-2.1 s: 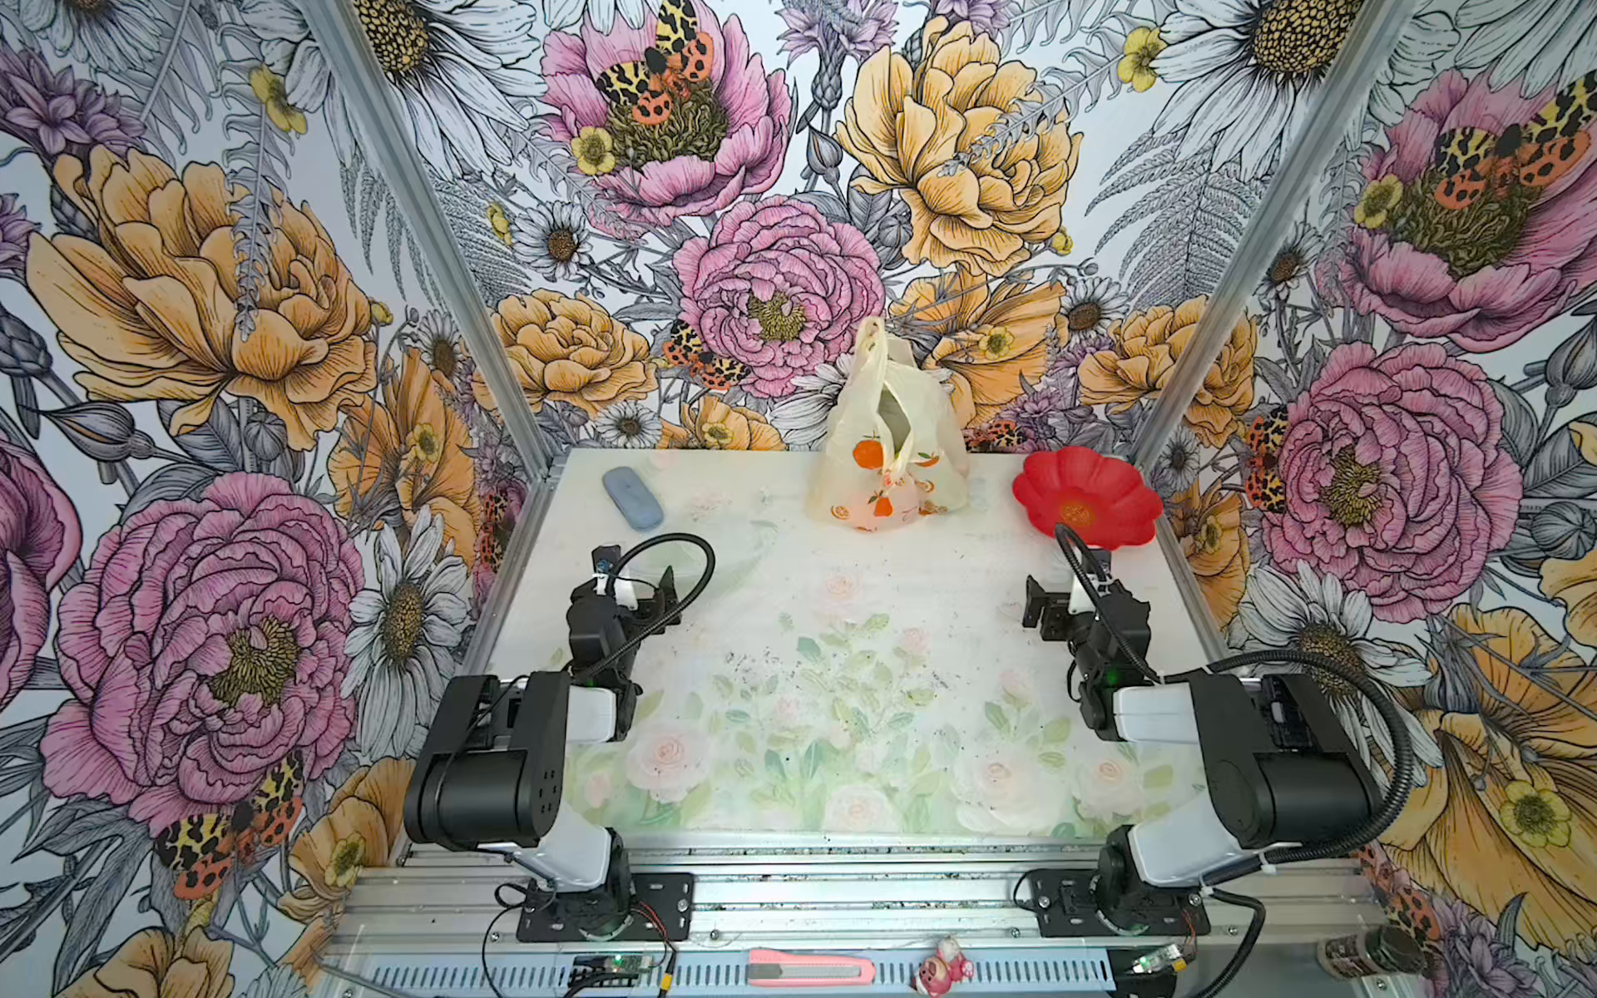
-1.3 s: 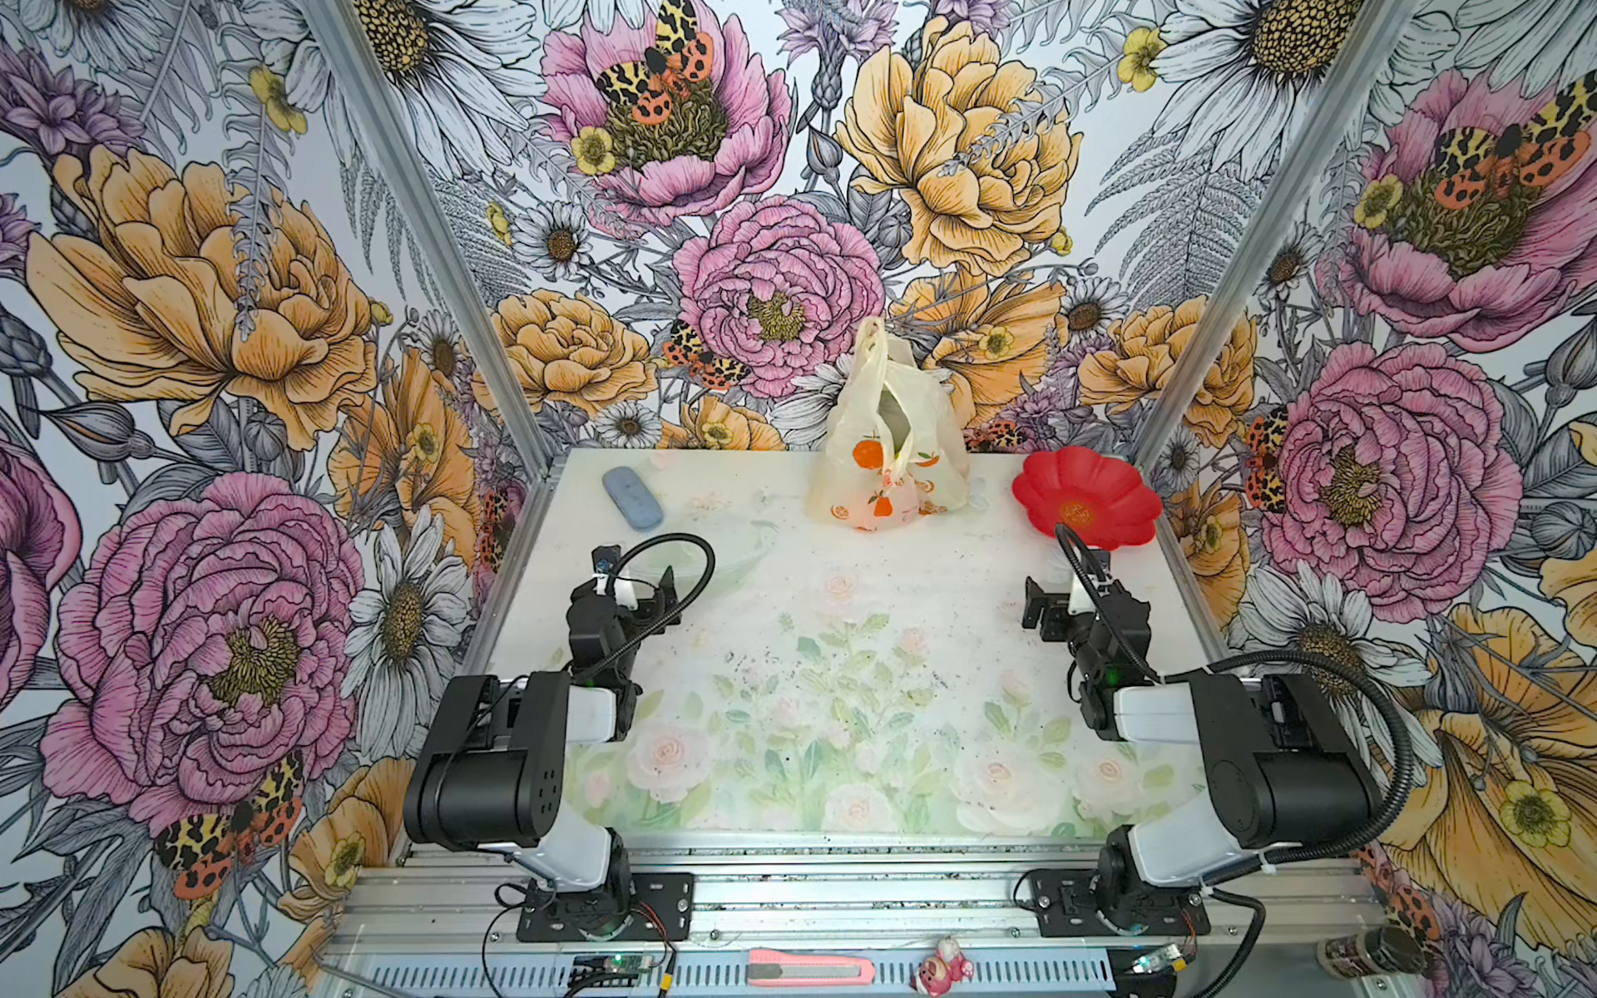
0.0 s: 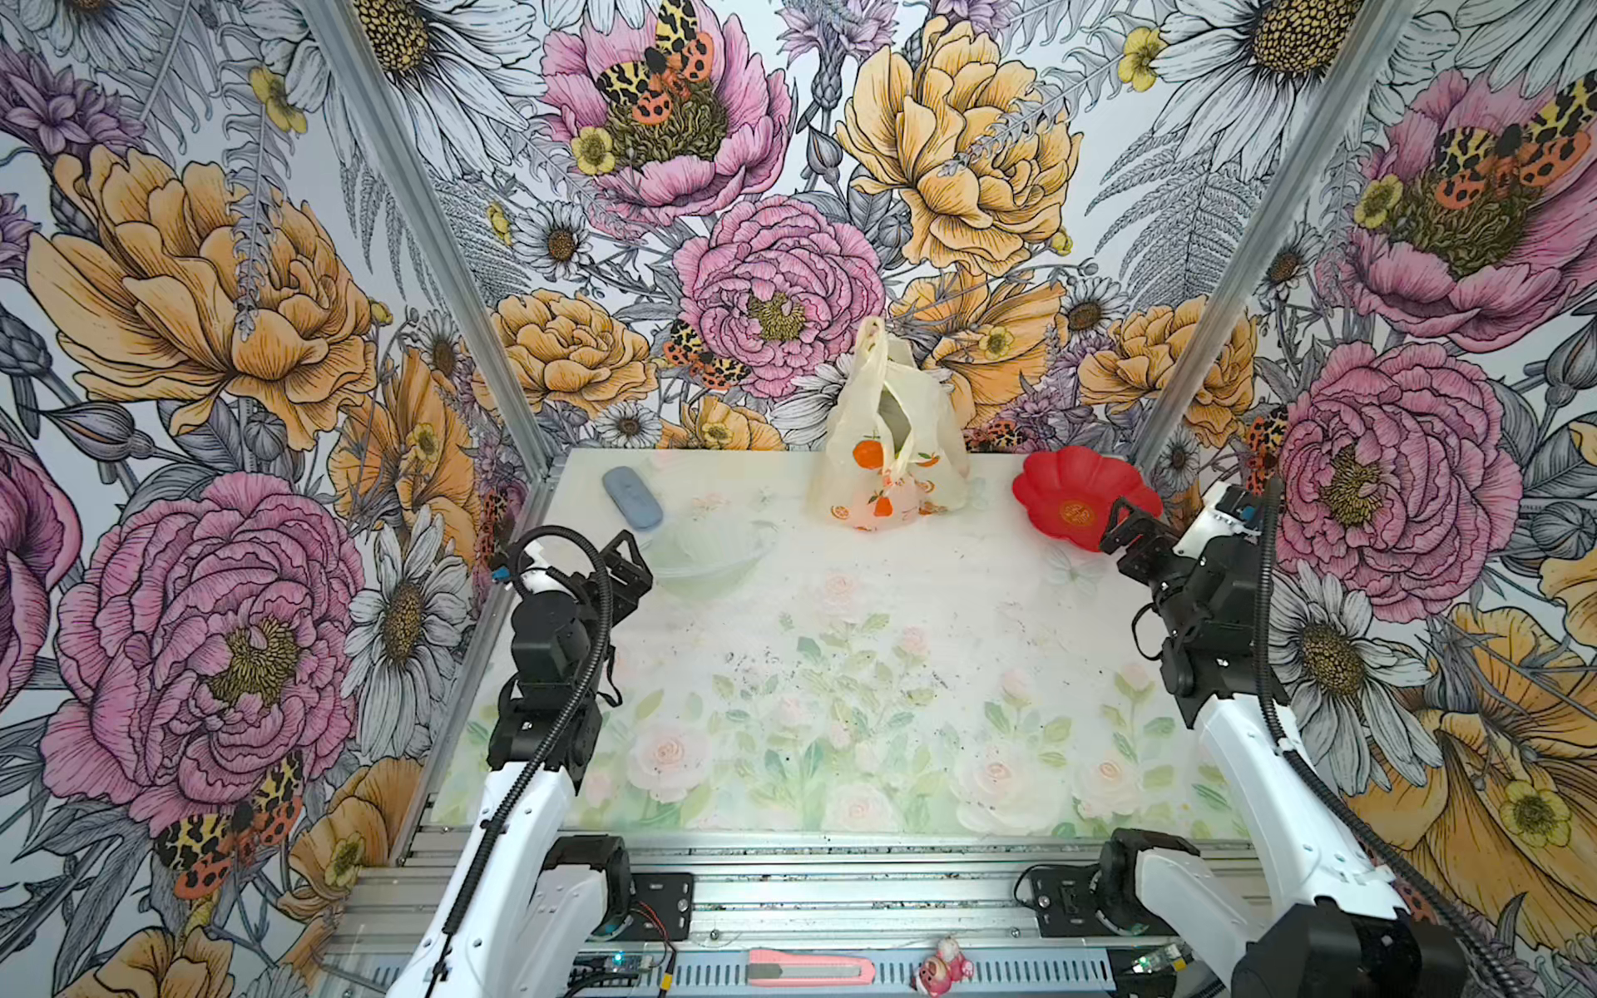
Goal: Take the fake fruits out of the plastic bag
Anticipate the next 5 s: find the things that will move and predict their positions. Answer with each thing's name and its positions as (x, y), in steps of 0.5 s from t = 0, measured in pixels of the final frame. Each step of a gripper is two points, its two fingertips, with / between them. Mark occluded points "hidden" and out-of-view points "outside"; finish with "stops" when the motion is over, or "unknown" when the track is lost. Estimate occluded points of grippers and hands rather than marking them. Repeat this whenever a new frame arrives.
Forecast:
cream plastic bag with orange print: (888, 449) (888, 449) (887, 449) (881, 449) (876, 462) (876, 524) (883, 549) stops
robot's left gripper: (584, 571)/(630, 535) (707, 547)/(762, 532) (744, 560)/(799, 553) (748, 570)/(803, 563) (693, 576)/(741, 551) (753, 559)/(808, 551) (819, 479)/(878, 479) (848, 478)/(866, 476) (863, 486)/(863, 486) (867, 483)/(867, 483) (843, 479)/(843, 479)
robot's right gripper: (1115, 502)/(1173, 532) (978, 445)/(1030, 456) (893, 423)/(941, 423) (910, 429)/(919, 429) (905, 462)/(907, 462) (918, 553)/(919, 553) (932, 575)/(933, 575) (939, 581)/(947, 580) (932, 568)/(981, 545) (900, 545)/(957, 503) (931, 511)/(947, 502)

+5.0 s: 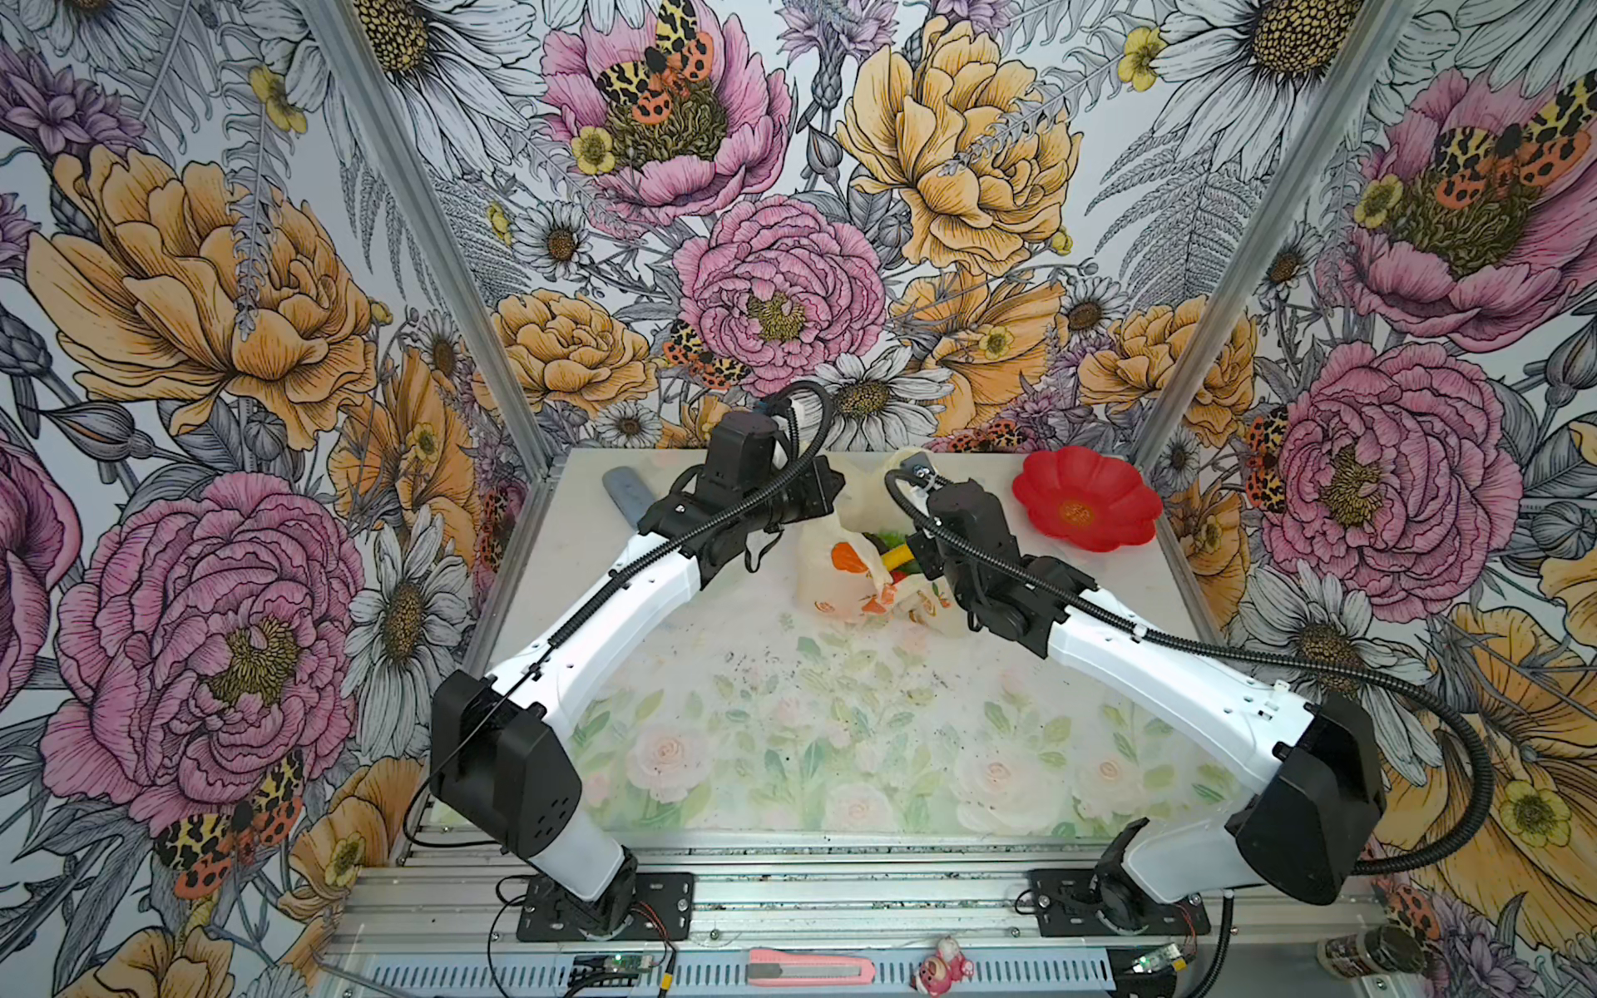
cream plastic bag with orange print: (873, 549) (871, 511) (856, 594) (854, 594) (854, 595) (855, 596) (856, 597) (857, 600) (864, 602) stops
yellow fake banana: (893, 559) hidden (863, 576) (863, 576) (863, 576) (863, 576) (862, 578) (858, 582) (869, 576) stops
green fake grapes: (888, 541) hidden (831, 576) (831, 576) hidden hidden hidden (832, 578) (837, 575) stops
robot's left gripper: (843, 479)/(843, 479) (769, 387)/(769, 387) (743, 575)/(743, 575) (721, 576)/(742, 563) (660, 546)/(708, 529) (811, 540)/(865, 544) (753, 570)/(819, 576) (769, 596)/(791, 593) (752, 571)/(752, 571) (775, 548)/(775, 548) (768, 549)/(768, 549)
robot's right gripper: (930, 511)/(947, 502) (971, 414)/(972, 414) (948, 561)/(948, 561) (949, 562)/(950, 562) (930, 555)/(931, 555) (926, 555)/(927, 555) (930, 563)/(931, 563) (935, 567)/(935, 567) (980, 571)/(980, 571) (987, 544)/(1025, 554) (959, 515)/(1020, 506)

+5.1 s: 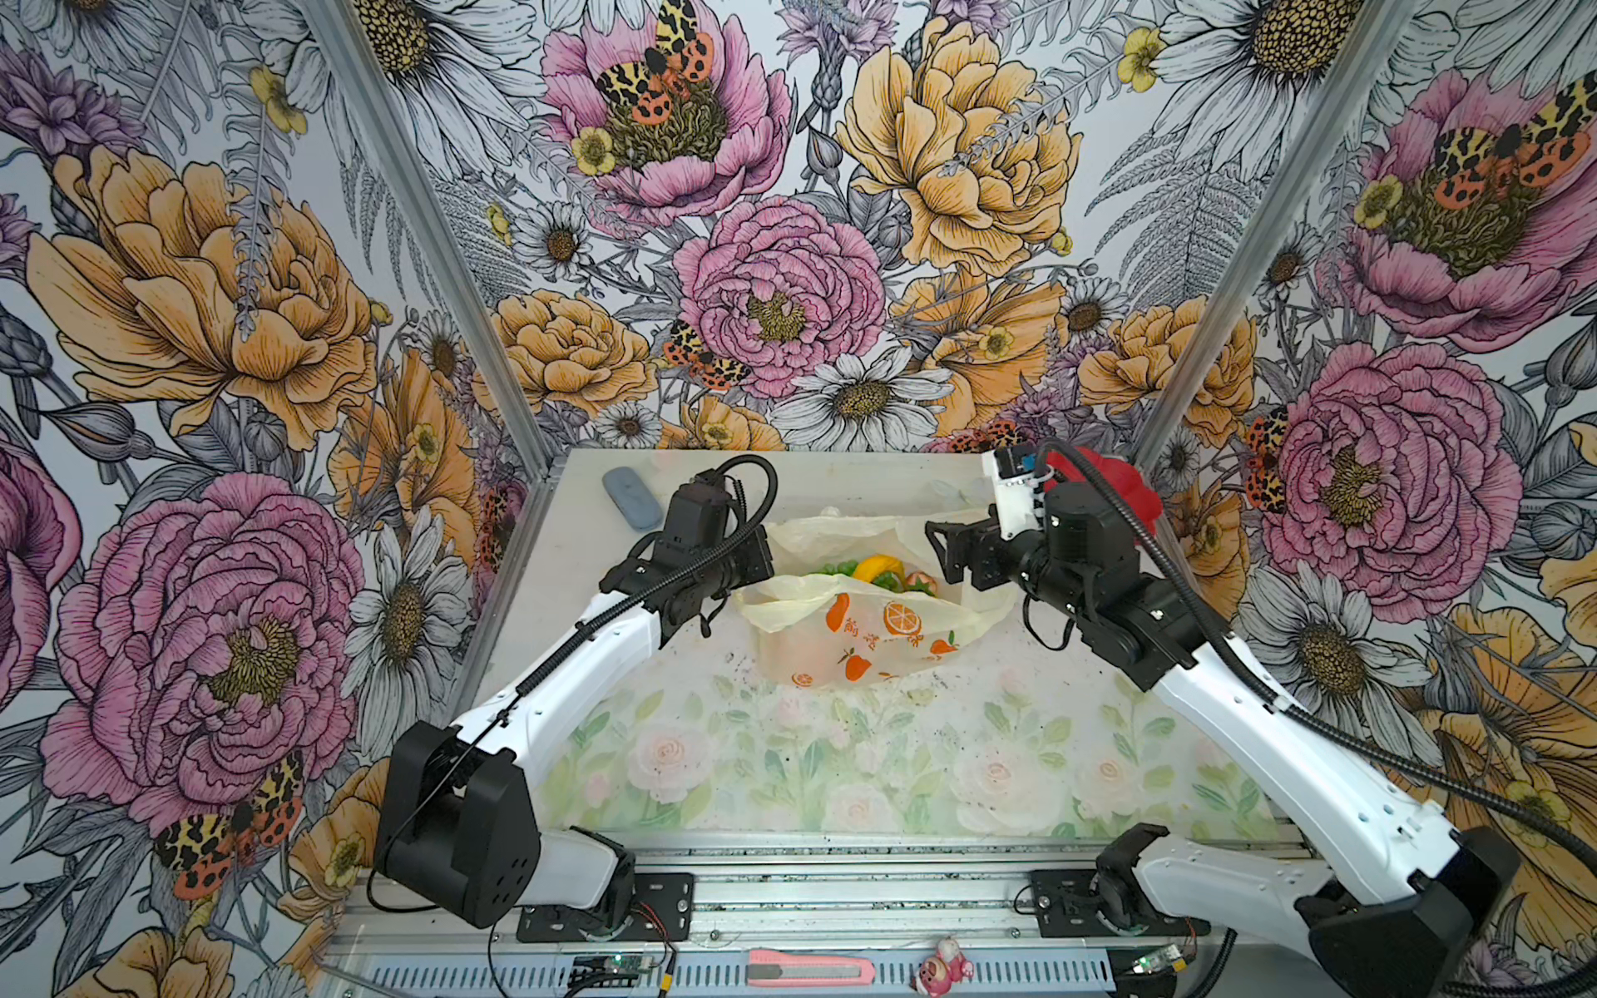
robot's left gripper: (768, 548)/(768, 548) (759, 550)/(759, 550) (742, 543)/(742, 543) (733, 548)/(744, 544) (736, 566)/(784, 547) (758, 618)/(758, 618) (767, 604)/(767, 604) (790, 597)/(790, 597) (789, 601)/(789, 601) (771, 596)/(771, 596) (756, 597)/(757, 596)
robot's right gripper: (931, 526)/(991, 510) (908, 571)/(956, 550) (955, 527)/(956, 527) (943, 536)/(944, 537) (937, 535)/(938, 535) (958, 527)/(959, 527) (951, 517)/(957, 523) (949, 533)/(988, 545) (942, 570)/(984, 576) (938, 583)/(941, 584) (951, 556)/(951, 557)

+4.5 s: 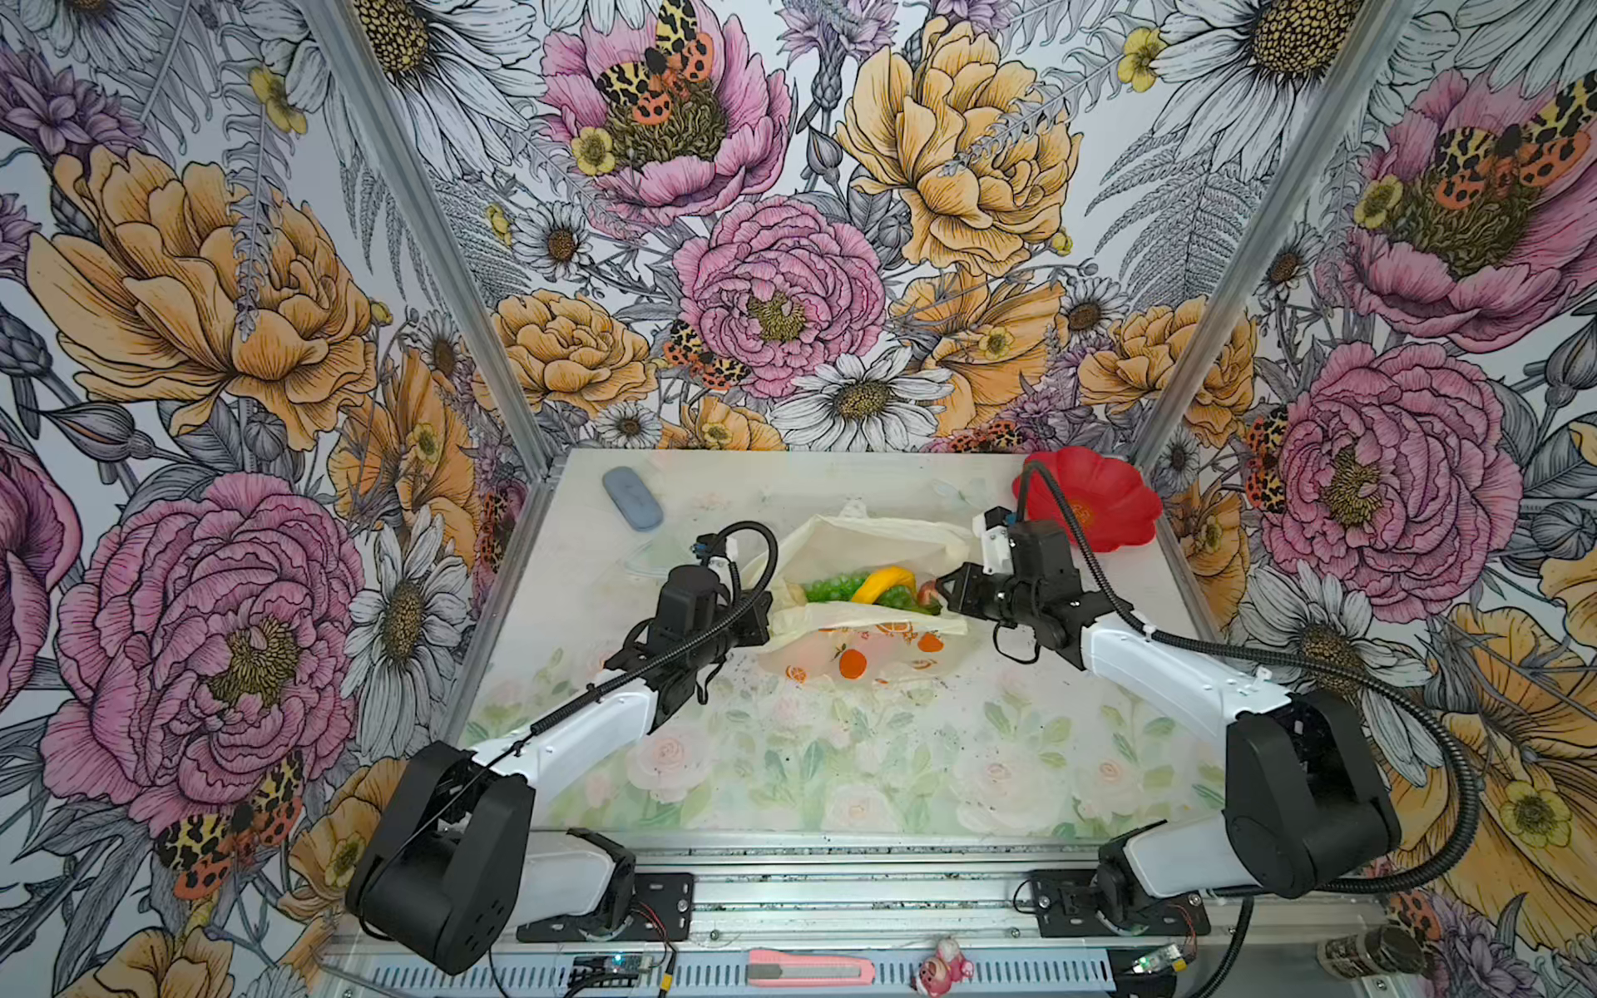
robot's left gripper: (771, 596)/(771, 596) (756, 597)/(757, 596) (739, 596)/(783, 578) (713, 607)/(758, 578) (752, 623)/(801, 589) (783, 628)/(784, 627) (788, 644)/(788, 644) (786, 608)/(786, 608) (782, 611)/(782, 611) (781, 612)/(781, 612) (776, 631)/(776, 631)
robot's right gripper: (938, 583)/(941, 584) (951, 556)/(951, 557) (939, 565)/(939, 565) (931, 576)/(932, 576) (925, 582)/(925, 583) (941, 570)/(941, 570) (952, 574)/(956, 582) (947, 572)/(983, 579) (900, 550)/(941, 521) (873, 528)/(885, 515) (880, 521)/(881, 520)

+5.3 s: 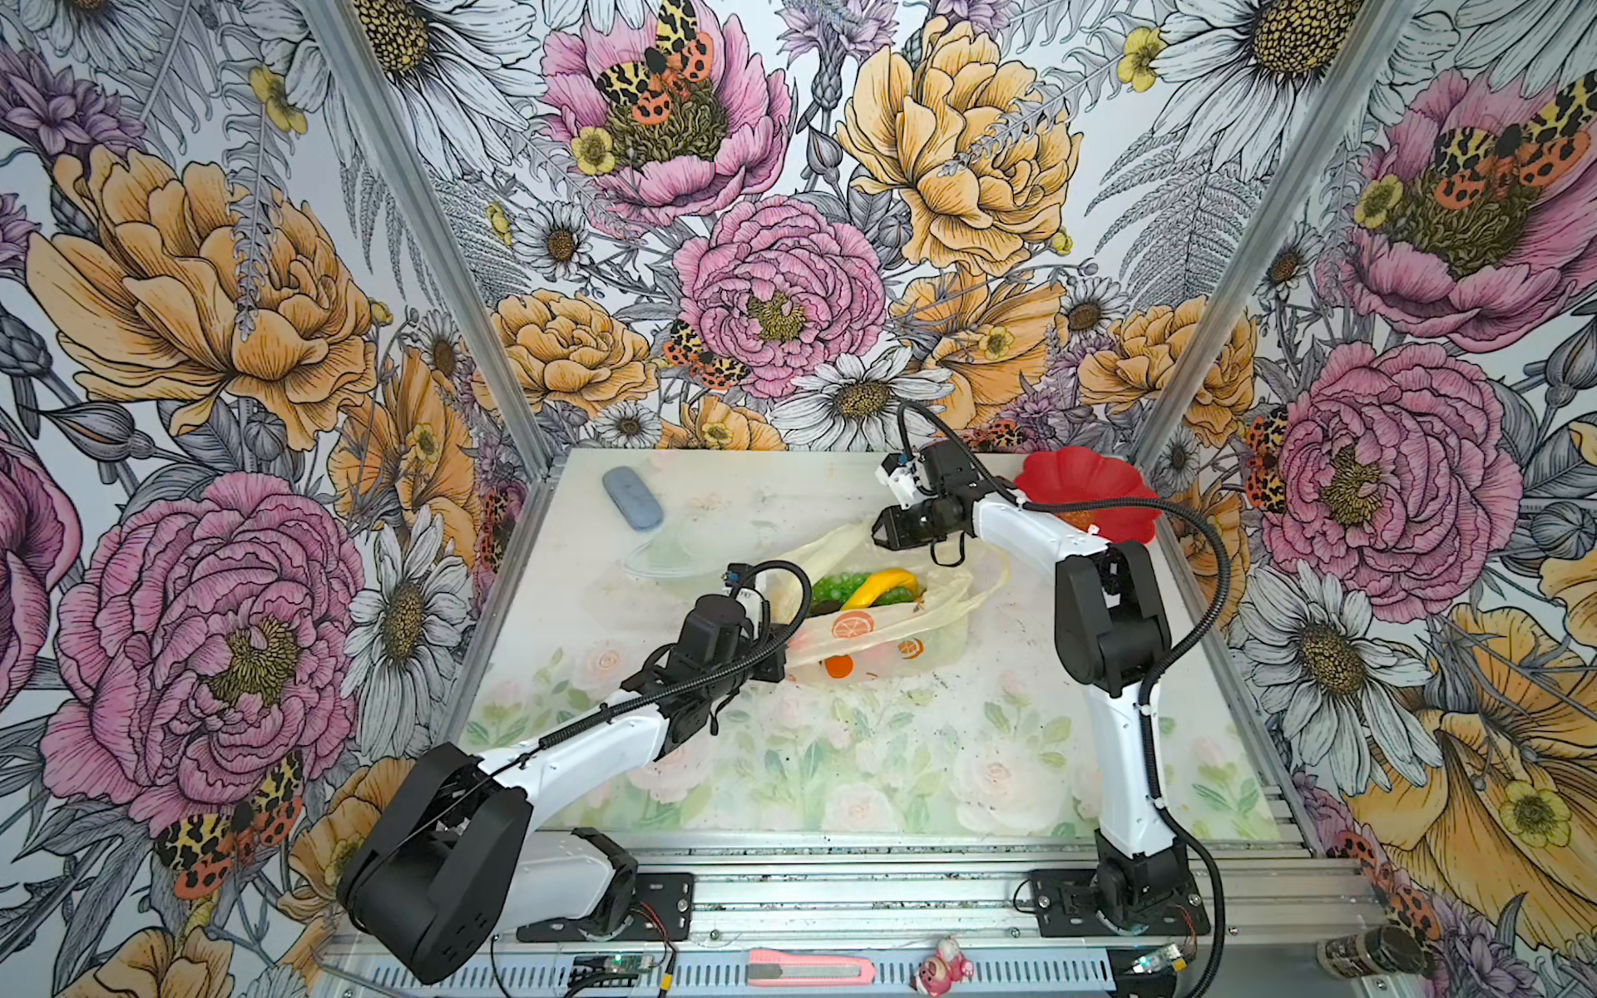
cream plastic bag with orange print: (876, 601) (881, 594) (878, 594) (867, 594) (850, 594) (839, 596) (840, 601) (841, 607) (848, 613) (804, 588) (806, 589)
yellow fake banana: (878, 589) (876, 591) (874, 591) (870, 593) (862, 593) (860, 591) (857, 591) (855, 591) (851, 594) (818, 571) (809, 571)
green fake grapes: (838, 591) (843, 591) (842, 591) (839, 591) (835, 591) (829, 592) (825, 593) (820, 593) (816, 598) (786, 583) (786, 572)
round green fake fruit: (896, 596) (896, 601) (894, 601) (892, 603) (884, 604) (880, 601) (877, 600) (874, 599) (871, 594) (838, 566) (834, 569)
red fake fruit: hidden hidden hidden hidden (863, 626) hidden hidden hidden (843, 641) (823, 613) (821, 607)
fake orange: hidden hidden hidden (806, 639) (796, 639) (785, 637) (784, 637) (782, 638) (792, 650) (761, 635) (770, 634)
beige fake pear: (786, 601) (796, 601) (794, 600) hidden hidden (786, 598) (781, 601) (776, 605) (774, 615) (748, 602) (744, 601)
robot's left gripper: (788, 630)/(788, 630) (797, 627)/(797, 627) (800, 628)/(800, 628) (755, 581)/(803, 585) (754, 587)/(794, 585) (711, 614)/(711, 614) (711, 588)/(723, 579) (719, 626)/(762, 603) (760, 686)/(773, 681) (731, 672)/(731, 672) (758, 667)/(758, 667)
robot's right gripper: (869, 537)/(880, 535) (921, 519)/(972, 515) (948, 573)/(995, 572) (922, 579)/(924, 580) (902, 578)/(902, 578) (915, 554)/(915, 554) (916, 552)/(916, 553) (902, 561)/(903, 561) (911, 554)/(911, 555) (862, 509)/(862, 509) (868, 510)/(892, 522)

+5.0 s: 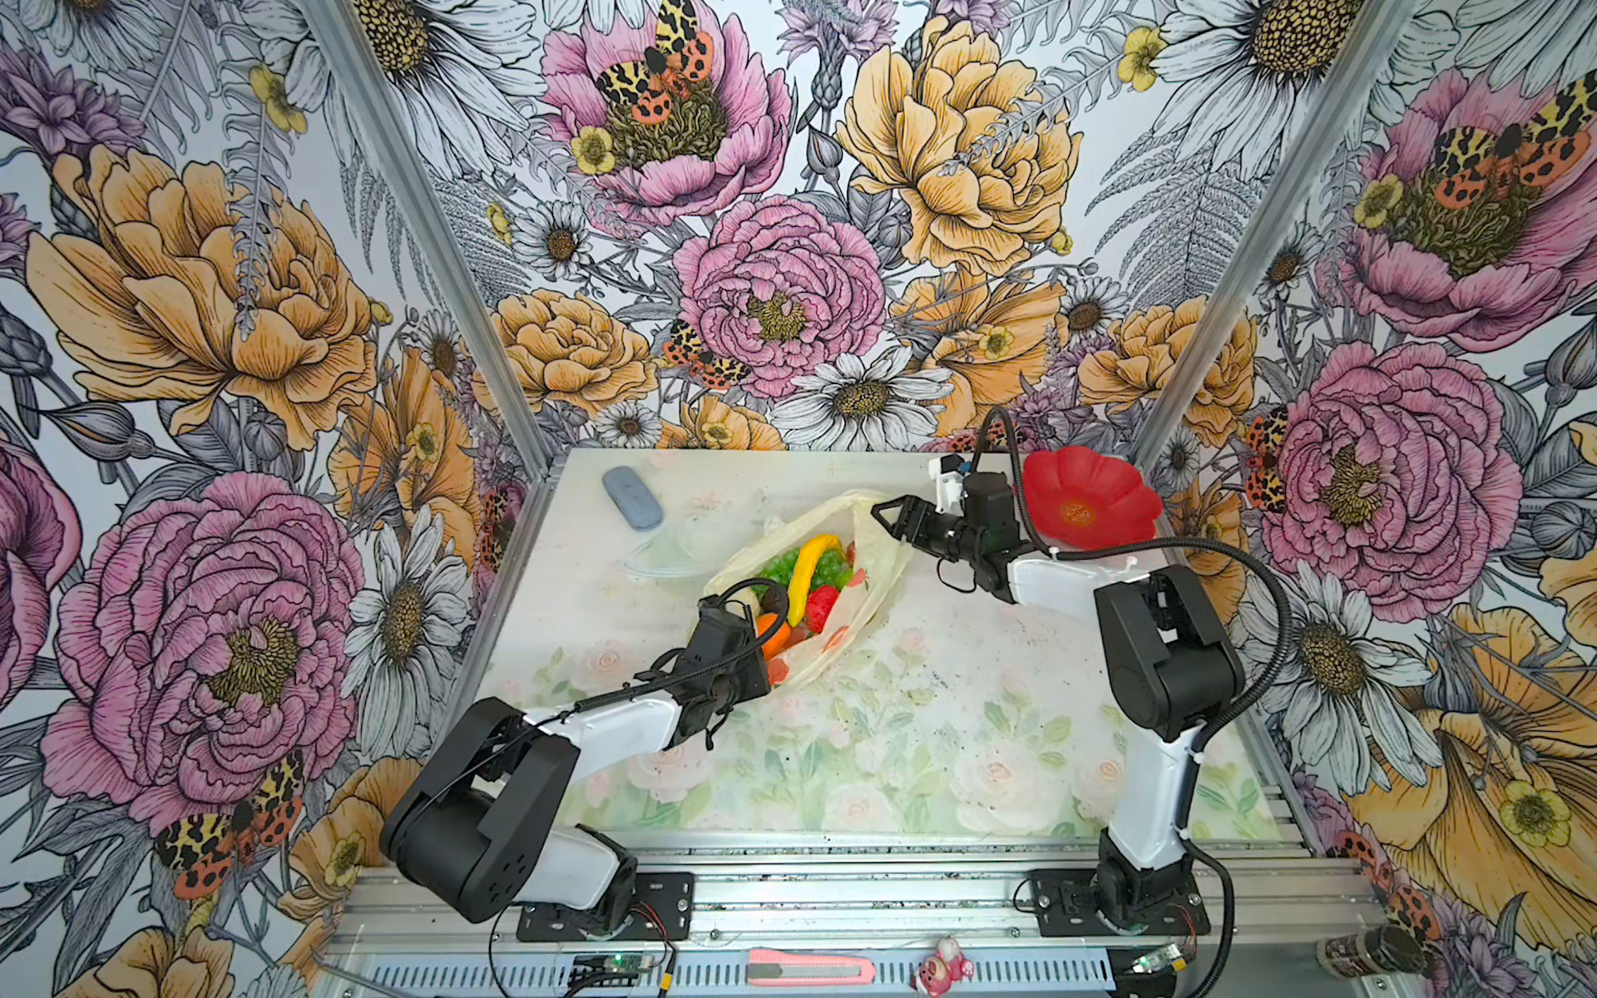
red flower-shaped bowl: (1085, 497) (1085, 497) (1085, 497) (1085, 497) (1085, 497) (1085, 497) (1085, 497) (1085, 497) (1085, 497) (1083, 498) (1055, 516)
yellow fake banana: (808, 571) (811, 569) (805, 575) (798, 584) (783, 579) (764, 568) stops
green fake grapes: (786, 571) (786, 571) (782, 576) (778, 582) (764, 576) (746, 565) stops
red fake fruit: (821, 606) (825, 604) (824, 602) (822, 600) (809, 593) (791, 585) stops
fake orange: (771, 634) (779, 634) (774, 630) (764, 625) (753, 619) (740, 612) stops
robot's left gripper: (758, 669)/(758, 669) (773, 671)/(773, 671) (772, 671)/(772, 671) (751, 666)/(751, 666) (716, 644)/(716, 644) (732, 652)/(732, 652) (738, 648)/(738, 648) (748, 641)/(748, 641) stops
robot's right gripper: (872, 510)/(896, 522) (853, 561)/(898, 568) (892, 570)/(901, 571) (907, 604)/(909, 605) (848, 561)/(854, 562) (854, 552)/(888, 558) (1014, 517)/(1049, 541) (1100, 549)/(1127, 583) (1093, 536)/(1110, 564) (1092, 544)/(1097, 553) (1058, 582)/(1058, 583)

